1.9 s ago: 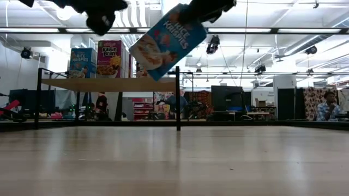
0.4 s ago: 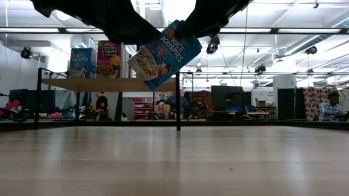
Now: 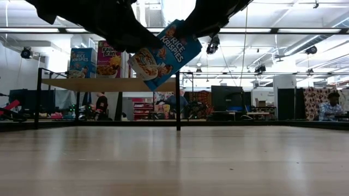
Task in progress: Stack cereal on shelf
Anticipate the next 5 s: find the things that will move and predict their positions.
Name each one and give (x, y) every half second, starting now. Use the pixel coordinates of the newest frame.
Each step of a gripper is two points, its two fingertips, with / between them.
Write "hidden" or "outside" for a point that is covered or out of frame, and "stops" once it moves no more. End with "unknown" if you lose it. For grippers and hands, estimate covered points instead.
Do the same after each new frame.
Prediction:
blue Rice Krispies cereal box: (165, 54) (165, 54) (163, 49) (150, 16) hidden hidden hidden hidden hidden (153, 1) (159, 12)
robot's left gripper: (161, 49)/(161, 44) (161, 49)/(161, 46) (160, 50)/(160, 48) outside outside outside outside outside outside outside outside
robot's right gripper: (177, 36)/(177, 39) (177, 36)/(177, 39) (178, 26)/(178, 32) outside outside outside outside outside outside outside (177, 24)/(176, 29)

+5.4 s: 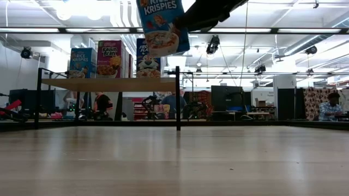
blue Rice Krispies cereal box: (162, 21) (163, 22) (163, 23) (159, 24) (152, 26) (117, 26) (88, 28) (66, 29) (66, 29) (65, 41) (69, 49)
robot's left gripper: outside outside outside outside (153, 2)/outside (128, 8)/(124, 6) (83, 7)/(78, 4) (70, 13)/(67, 12) (69, 11)/(68, 11) (68, 25)/(68, 26) (75, 32)/(74, 33)

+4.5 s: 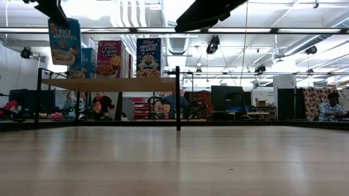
blue Rice Krispies cereal box: (65, 42) (69, 49) (72, 53) (73, 54) (74, 57) stops
robot's left gripper: (69, 26)/(68, 27) (75, 32)/(74, 33) (76, 37)/(76, 39) (76, 35)/(76, 38) (77, 33)/(77, 37) (77, 33)/(77, 37) (77, 32)/(78, 35) (81, 23)/(80, 21) (69, 44)/(68, 44) (72, 42)/(72, 42) (70, 49)/(70, 49)
robot's right gripper: (179, 22)/(176, 29) (179, 22)/(176, 29) (179, 22)/(176, 30) (179, 22)/(176, 30) (179, 22)/(176, 30) (179, 23)/(177, 30) (179, 23)/(177, 30) (179, 23)/(177, 30) (181, 23)/(177, 27) (179, 18)/(176, 22) (179, 18)/(176, 22)

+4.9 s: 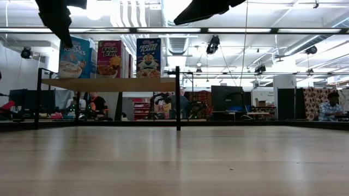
robot's left gripper: (71, 46)/(71, 46) (68, 54)/(68, 54) (64, 58)/(64, 58) (65, 56)/(65, 56) (85, 30)/(85, 30) (73, 36)/(73, 36) (72, 40)/(72, 40) (77, 34)/(77, 34) (86, 30)/(86, 30) (87, 37)/(87, 37) (85, 36)/(85, 36)

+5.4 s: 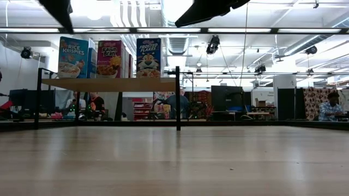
robot's left gripper: (73, 34)/(73, 34) (67, 49)/(67, 49) (65, 55)/(65, 55) (67, 59)/(67, 59) (64, 78)/(64, 78) (65, 73)/(65, 73) (79, 63)/(79, 63) (92, 16)/(92, 16) (81, 31)/(81, 31) (76, 36)/(76, 36) (73, 38)/(73, 38)

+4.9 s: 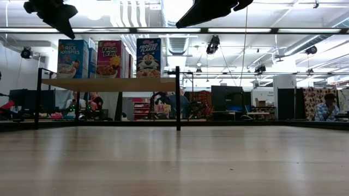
robot's left gripper: (73, 38)/(73, 38) (73, 38)/(73, 38) (83, 30)/(83, 30) (91, 21)/(91, 21) (75, 33)/(75, 33) (59, 2)/(59, 2) (68, 5)/(68, 5) (82, 29)/(82, 29) (77, 38)/(77, 38) (66, 23)/(66, 23) (62, 35)/(62, 35)
robot's right gripper: (182, 23)/(178, 26) (182, 23)/(178, 26) (183, 26)/(178, 27) (186, 37)/(180, 37) (197, 55)/(193, 55) (225, 52)/(220, 53) (254, 38)/(249, 40) (267, 29)/(263, 31) (273, 30)/(270, 31) (283, 29)/(279, 31) (283, 45)/(279, 45)

